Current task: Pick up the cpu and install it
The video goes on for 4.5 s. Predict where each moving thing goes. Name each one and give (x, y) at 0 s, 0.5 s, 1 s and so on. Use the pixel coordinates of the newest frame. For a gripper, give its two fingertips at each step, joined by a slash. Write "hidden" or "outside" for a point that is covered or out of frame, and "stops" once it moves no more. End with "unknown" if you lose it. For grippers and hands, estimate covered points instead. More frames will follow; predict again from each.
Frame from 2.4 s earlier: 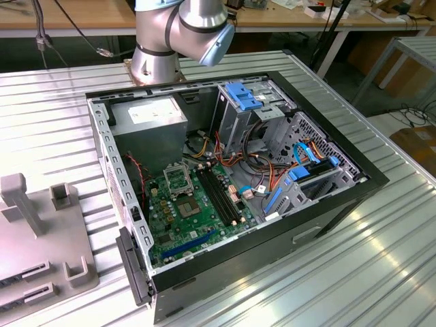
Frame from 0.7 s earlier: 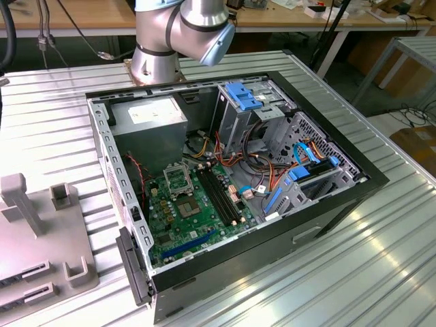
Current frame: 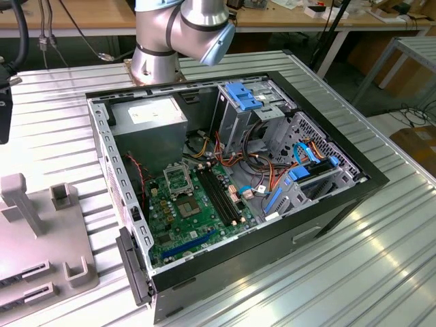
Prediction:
gripper: outside outside (0, 167)/outside (5, 166)/outside (10, 165)/outside (14, 164)/outside (20, 163)/outside stops

